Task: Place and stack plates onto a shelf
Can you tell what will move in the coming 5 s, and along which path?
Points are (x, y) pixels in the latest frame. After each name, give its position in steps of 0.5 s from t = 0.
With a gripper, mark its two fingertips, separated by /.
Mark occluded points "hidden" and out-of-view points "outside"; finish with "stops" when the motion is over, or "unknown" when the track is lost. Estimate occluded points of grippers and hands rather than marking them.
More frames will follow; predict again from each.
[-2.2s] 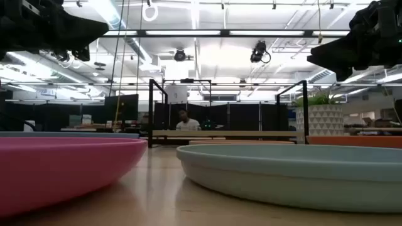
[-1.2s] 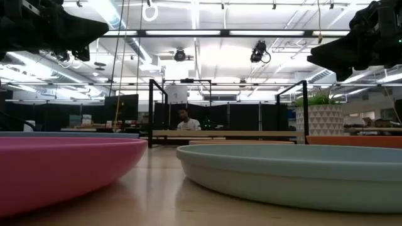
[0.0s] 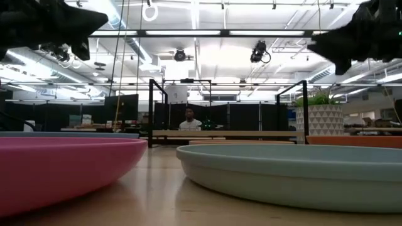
dark orange plate: (369, 147) (369, 147) (369, 147) (369, 147) (369, 147) (364, 139) (332, 112) (280, 101) (259, 106) (259, 121) (259, 124)
peach plate: (241, 148) (241, 148) (241, 148) (241, 148) (241, 148) (239, 148) (228, 148) stops
robot's left gripper: (107, 15)/(106, 15) outside outside outside outside outside outside (124, 3)/outside (124, 4)/outside (123, 10)/outside (123, 11)/outside
robot's right gripper: (310, 38)/(307, 46) (305, 43)/(302, 49) (320, 95)/(313, 100) (350, 110)/(336, 117) (392, 155)/(378, 149) (399, 152)/(394, 150) (333, 77)/(332, 77) (271, 79)/(270, 78) (265, 115)/(265, 114) (261, 123)/(261, 122) (254, 110)/(251, 108)

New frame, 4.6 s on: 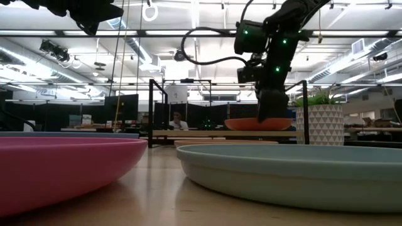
peach plate: (226, 148) (226, 148) (226, 148) (226, 148) (226, 148) (225, 148) (213, 130) (201, 112) (192, 100) (195, 111) (193, 126)
robot's left gripper: (123, 11)/outside (123, 11)/outside (126, 46)/(116, 37) (141, 64)/(133, 57) (140, 65)/(132, 59) (106, 61)/(87, 47) (124, 49)/(109, 40) (124, 39)/(109, 27) (117, 24)/(101, 13) (123, 32)/(110, 24) (120, 35)/(107, 27)
robot's right gripper: (260, 122)/(259, 119) (264, 112)/(256, 111) (281, 110)/(270, 107) (283, 118)/(274, 114) (281, 136)/(270, 131) (277, 151)/(269, 147) (263, 133)/(262, 133) (223, 107)/(222, 107) (203, 102)/(203, 102) (202, 112)/(202, 111) (203, 111)/(202, 109)

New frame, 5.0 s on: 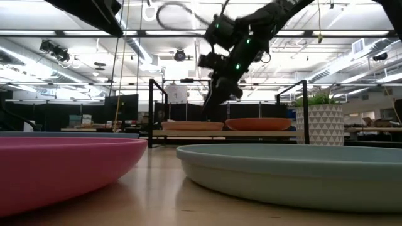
blue plate: (66, 144) (68, 144) (78, 142) (88, 141) (108, 122) (141, 83) (165, 71) (188, 79) (211, 79) (234, 88) (251, 105)
robot's left gripper: (120, 35)/(107, 27) (117, 60)/(109, 51) (107, 126)/(105, 124) (98, 149)/(96, 151) (84, 116)/(83, 116) (104, 51)/(103, 51) (136, 53)/(135, 53) (163, 46)/(159, 43) outside (135, 19)/(127, 10) (132, 25)/(124, 15)
robot's right gripper: (203, 111)/(202, 109) (218, 104)/(217, 103) (233, 106)/(232, 104) (232, 104)/(231, 102) (238, 98)/(233, 95) (224, 81)/(215, 77) (216, 78)/(208, 73) (219, 82)/(217, 80) (239, 84)/(237, 81) (246, 93)/(245, 90) (260, 109)/(260, 107)

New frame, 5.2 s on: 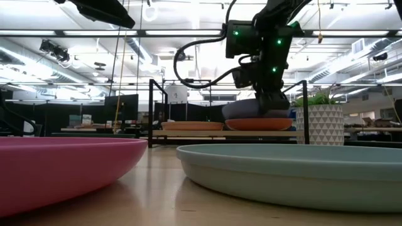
blue plate: (257, 111) (256, 113) (258, 121) stops
pink plate: (28, 173) (28, 173) (28, 173) (28, 173) (28, 173) (28, 173) (28, 173) (20, 127) (14, 72) (83, 33) (134, 27)
robot's left gripper: (133, 24)/(125, 14) (132, 24)/(124, 14) (130, 26)/(121, 15) (106, 54)/(94, 45) (101, 89)/(99, 91) (80, 90)/(66, 80) (47, 147)/(24, 144) (40, 149)/(39, 149) (62, 95)/(61, 94) (130, 82)/(130, 82) (160, 78)/(160, 77)
robot's right gripper: (262, 114)/(261, 112) (259, 116)/(257, 111) (248, 94)/(247, 83) (239, 100)/(235, 93) (239, 99)/(235, 92) (258, 95)/(251, 87) (257, 95)/(251, 87) (254, 95)/(249, 87) (248, 90)/(240, 81) (240, 51)/(224, 34) (225, 35)/(205, 21)

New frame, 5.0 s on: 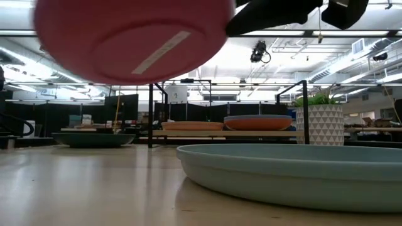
pink plate: (134, 27) (154, 13) (189, 34) (221, 57) (239, 84) (255, 101) (259, 105) (259, 108) (259, 112) stops
robot's left gripper: (160, 78)/(160, 77) (178, 65)/(178, 63) (186, 53)/(184, 41) (162, 29)/(158, 20) (133, 19)/(122, 4) (115, 18)/(102, 1) (114, 17)/outside (117, 18)/(105, 2) (119, 18)/(107, 3) (118, 18)/(107, 3) (119, 22)/(110, 8)
robot's right gripper: (225, 35)/(205, 21) (215, 35)/(207, 27) (226, 30)/(221, 26) (253, 71)/(250, 66) (254, 90)/(253, 86) (265, 103)/(265, 100) (268, 109)/(267, 107) (264, 113)/(263, 106) (259, 99)/(259, 91) (254, 86)/(255, 80) (257, 111)/(258, 103)

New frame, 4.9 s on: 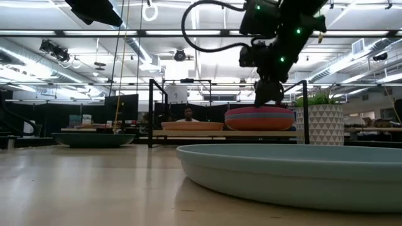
pale mint plate: (311, 176) (311, 176) (311, 176) (311, 176) (311, 176) (311, 176) (311, 176) (302, 176) (266, 134) (231, 101) (208, 99)
robot's left gripper: (119, 22)/(110, 8) (120, 22)/(111, 8) (121, 23)/(112, 10) (117, 22)/(107, 8) (123, 78)/(99, 69) (169, 122)/(144, 127) (183, 139)/(150, 150) (192, 152)/(165, 164) (185, 158)/(183, 159) (196, 87)/(195, 87) (216, 86)/(216, 86)
robot's right gripper: (256, 106)/(258, 98) (253, 113)/(254, 105) (253, 115)/(253, 107) (247, 97)/(242, 96) (282, 104)/(275, 102) (326, 106)/(317, 102) (336, 101)/(328, 98) (340, 96)/(334, 94) (332, 93)/(326, 91) (320, 89)/(317, 86) (311, 80)/(310, 77)

